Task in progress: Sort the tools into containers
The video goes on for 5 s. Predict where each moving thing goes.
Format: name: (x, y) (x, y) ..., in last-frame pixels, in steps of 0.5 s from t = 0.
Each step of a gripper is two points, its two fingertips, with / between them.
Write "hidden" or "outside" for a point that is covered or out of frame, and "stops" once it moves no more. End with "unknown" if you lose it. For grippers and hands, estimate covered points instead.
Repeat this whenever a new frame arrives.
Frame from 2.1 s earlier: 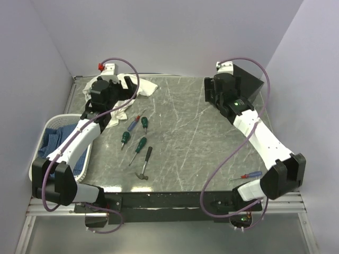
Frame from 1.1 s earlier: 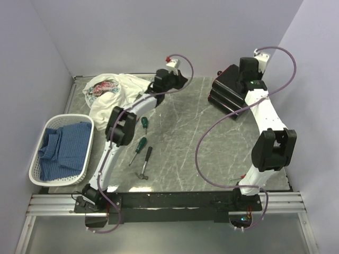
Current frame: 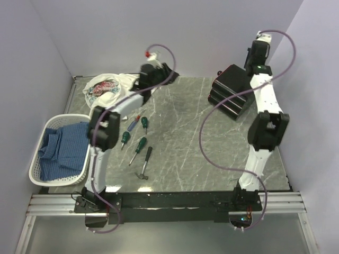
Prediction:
black cabinet with pink drawers: (235, 92) (235, 92) (235, 92) (235, 92) (243, 95) (250, 94) (251, 95) (251, 95) (249, 97) (245, 102) (242, 109)
robot's left gripper: (174, 75)/(179, 75) (161, 87)/(166, 87) (158, 89)/(164, 89) (154, 90)/(161, 90) (154, 89)/(162, 89) (172, 88)/(179, 88) (182, 87)/(182, 87) (176, 108)/(177, 108) (176, 107)/(178, 107) (173, 112)/(176, 113) (179, 109)/(179, 109)
robot's right gripper: (254, 63)/(254, 63) (240, 66)/(240, 66) (215, 72)/(215, 72) (215, 73)/(215, 73) (222, 95)/(222, 95) (225, 91)/(228, 90) (252, 70)/(252, 70) (256, 68)/(256, 68) (256, 71)/(256, 71) (239, 78)/(239, 78) (229, 88)/(229, 88)

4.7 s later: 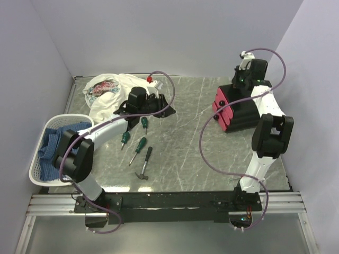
black cabinet with pink drawers: (240, 107) (243, 112) (245, 112) (246, 111) (235, 113) (216, 117) (206, 119) stops
robot's left gripper: (173, 110)/(175, 111) (192, 111)/(192, 111) (212, 114)/(212, 114) (218, 117)/(218, 117) (217, 117)/(217, 117) (195, 127)/(195, 127) (168, 115)/(177, 125) (160, 116)/(168, 115) (171, 118)/(175, 114) (176, 117)/(179, 113) (181, 117)/(182, 115)
robot's right gripper: (231, 83)/(231, 83) (247, 85)/(247, 85) (264, 87)/(264, 87) (273, 97)/(273, 97) (257, 101)/(257, 101) (232, 104)/(232, 104) (223, 112)/(233, 112) (221, 89)/(229, 88) (207, 102)/(212, 101) stops

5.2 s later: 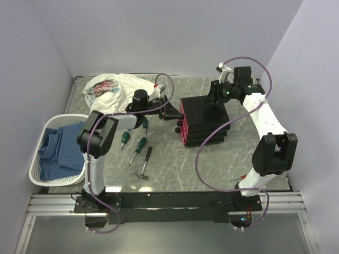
small claw hammer: (145, 164) (145, 164) (145, 164) (145, 164) (145, 164) (145, 164) (145, 164) (146, 164) (146, 164) (146, 161) (144, 151)
robot's left gripper: (181, 117)/(182, 115) (178, 116)/(179, 115) (167, 118)/(168, 117) (161, 120)/(162, 119) (153, 122)/(159, 117) (135, 133)/(146, 132) (137, 150)/(148, 151) (136, 162)/(144, 162) (138, 160)/(146, 161) (146, 163)/(147, 164) (146, 158)/(146, 158)

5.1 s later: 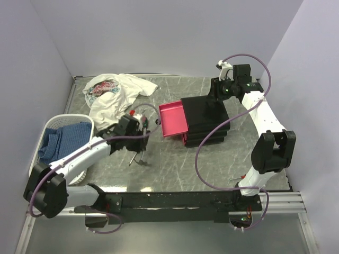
small claw hammer: (144, 149) (138, 115) (154, 98) (168, 103) (174, 110) (174, 114) (174, 118) (173, 120) (173, 120) (176, 120) (191, 116)
robot's left gripper: (144, 148)/(144, 148) (136, 120)/(136, 120) (156, 95)/(156, 95) (171, 104)/(171, 104) (174, 108)/(174, 108) (174, 114)/(174, 114) (172, 119)/(176, 119) (176, 98)/(185, 99) (146, 99)/(146, 99) (158, 113)/(158, 113) (180, 111)/(180, 111)

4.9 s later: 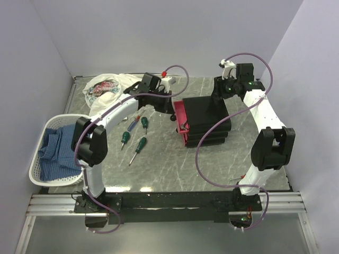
black cabinet with pink drawers: (204, 121) (205, 121) (206, 121) (206, 122) (206, 122) (206, 125) (204, 131) (203, 132) (203, 132) (202, 133) (198, 135)
robot's left gripper: (174, 113)/(174, 113) (183, 112)/(183, 112) (184, 112)/(185, 112) (156, 117)/(164, 116) (171, 125)/(173, 120) (178, 125)/(180, 121) (181, 130)/(183, 125) (181, 130)/(182, 128) (179, 129)/(180, 127) (173, 128)/(174, 125) (166, 125)/(167, 122)
robot's right gripper: (212, 96)/(219, 94) (211, 96)/(218, 94) (211, 96)/(218, 94) (210, 96)/(217, 94) (211, 96)/(218, 93) (210, 97)/(217, 94) (210, 104)/(217, 101) (211, 103)/(218, 99) (212, 116)/(212, 116) (213, 106)/(213, 106) (215, 110)/(215, 110)

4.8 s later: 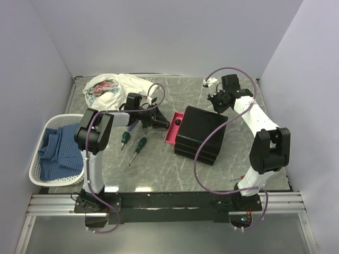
black cabinet with pink drawers: (198, 135) (197, 135) (196, 135) (197, 132) (198, 129) (199, 128) stops
blue and red screwdriver: (136, 121) (136, 121) (136, 121) (136, 121) (136, 121) (136, 121) (136, 121) (136, 121) (135, 121) (136, 119) (148, 110)
robot's left gripper: (168, 126)/(170, 123) (165, 126)/(166, 124) (163, 127)/(165, 125) (163, 127)/(164, 125) (162, 128)/(164, 126) (158, 128)/(163, 122) (141, 116)/(150, 112) (127, 114)/(136, 115) (129, 125)/(138, 127) (132, 125)/(132, 125) (151, 118)/(152, 118)
robot's right gripper: (215, 110)/(215, 110) (215, 102)/(215, 102) (200, 142)/(200, 142) (209, 156)/(209, 156) (213, 146)/(213, 146) (213, 144)/(213, 144) (212, 147)/(214, 143) (208, 148)/(212, 136) (205, 141)/(210, 128) (205, 133)/(212, 121) (206, 118)/(216, 108)

